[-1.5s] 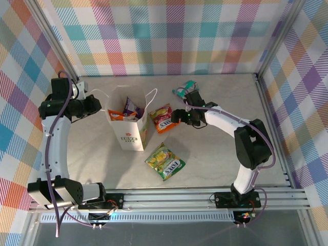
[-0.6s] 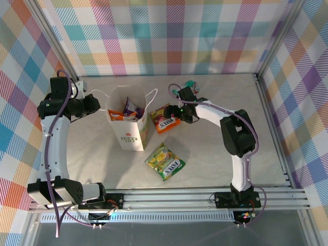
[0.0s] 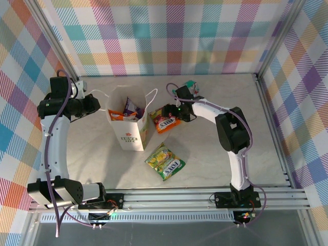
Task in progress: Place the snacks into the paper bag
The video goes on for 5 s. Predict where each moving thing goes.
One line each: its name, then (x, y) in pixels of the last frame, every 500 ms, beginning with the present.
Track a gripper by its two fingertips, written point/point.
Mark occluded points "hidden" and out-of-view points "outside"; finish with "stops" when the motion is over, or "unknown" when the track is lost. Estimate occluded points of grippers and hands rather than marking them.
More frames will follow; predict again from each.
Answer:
orange candy packet: (165, 118) (164, 119) (164, 119) (166, 118) (171, 115) (177, 112) (181, 104) (183, 91) (178, 81) (167, 75) (153, 75)
robot's right gripper: (164, 115)/(179, 118) (162, 119)/(176, 120) (167, 120)/(175, 121) (170, 120)/(173, 120) (176, 119)/(176, 119) (179, 113)/(180, 113) (185, 103)/(186, 103) (189, 92)/(190, 92) (186, 85)/(186, 85) (175, 76)/(175, 76) (156, 78)/(157, 78)

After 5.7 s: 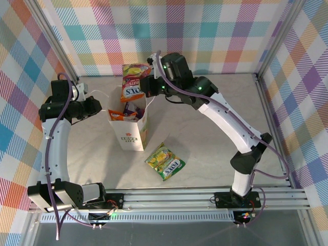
orange candy packet: (135, 82) (130, 89) (128, 92) (127, 98) (127, 103) (128, 106) (129, 108) stops
robot's right gripper: (140, 84)/(140, 84) (133, 91)/(133, 91) (131, 93)/(131, 93) (130, 97)/(131, 97) (129, 103)/(130, 103) (126, 104)/(135, 103) (129, 102)/(136, 101) (133, 95)/(142, 93) (149, 101)/(162, 97) (168, 110)/(182, 108) (177, 120)/(192, 119)

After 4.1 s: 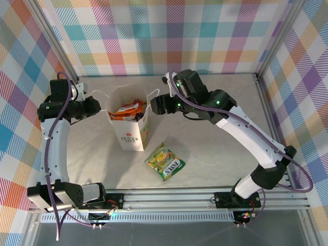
robot's right gripper: (153, 104)/(166, 99) (171, 111)/(185, 109) (178, 121)/(193, 121) (178, 127)/(193, 127) (178, 133)/(193, 133) (177, 138)/(192, 137) (173, 146)/(187, 146) (168, 154)/(181, 152) (166, 160)/(179, 157) (167, 163)/(179, 160) (171, 162)/(176, 160)

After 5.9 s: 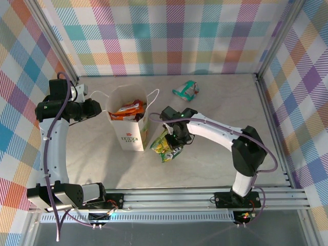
green and yellow candy packet: (167, 145) (171, 137) (175, 129) (172, 113) (157, 95) (138, 86) (134, 90) (129, 94) (128, 96) (125, 102) (126, 105)
robot's left gripper: (95, 111)/(99, 109) (96, 110)/(100, 109) (95, 105)/(99, 103) (96, 97)/(98, 96) (95, 101)/(96, 100) (92, 102)/(94, 102) (92, 105)/(94, 105) stops
robot's right gripper: (173, 147)/(176, 146) (178, 138)/(181, 137) (184, 130)/(187, 129) (185, 116)/(188, 115) (166, 100)/(170, 99) (146, 93)/(149, 92) (138, 96)/(141, 95) (136, 100)/(139, 99) (136, 102)/(139, 102) (132, 108)/(135, 108) (132, 109)/(135, 109)

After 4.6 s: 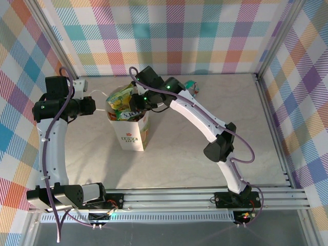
green and yellow candy packet: (125, 103) (127, 106) (128, 107) (129, 107) (129, 107) (131, 110) stops
robot's right gripper: (132, 108)/(135, 108) (129, 109)/(137, 108) (128, 107)/(139, 106) (125, 103)/(131, 102) (121, 107)/(129, 106) (127, 113)/(135, 111) (129, 103)/(140, 99) (156, 87)/(169, 85) (186, 87)/(203, 90) (186, 92)/(200, 98) (185, 93)/(198, 100)

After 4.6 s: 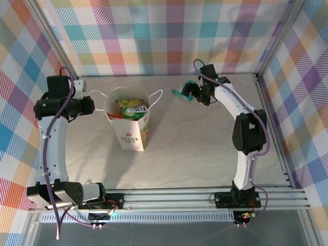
teal snack packet: (187, 91) (187, 91) (187, 91) (187, 91) (187, 91) (187, 90) (188, 91) (189, 91) (190, 88) (189, 80) (187, 74)
robot's right gripper: (185, 94)/(198, 101) (185, 92)/(198, 99) (185, 91)/(197, 98) (184, 90)/(197, 97) (184, 89)/(194, 95) (187, 90)/(191, 93) (191, 94)/(193, 95) (189, 92)/(191, 93) (190, 88)/(193, 88) (190, 82)/(192, 82) (189, 77)/(191, 76)

